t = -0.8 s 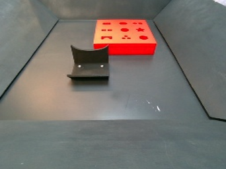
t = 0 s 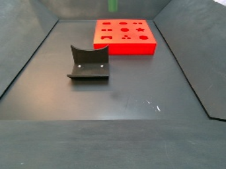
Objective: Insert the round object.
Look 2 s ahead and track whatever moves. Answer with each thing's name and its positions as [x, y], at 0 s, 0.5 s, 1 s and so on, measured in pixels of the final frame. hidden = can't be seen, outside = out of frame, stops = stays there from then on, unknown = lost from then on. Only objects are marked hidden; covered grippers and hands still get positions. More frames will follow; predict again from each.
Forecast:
green cylindrical peg: [113, 3] [123, 11] [128, 13] [127, 13] [127, 16]

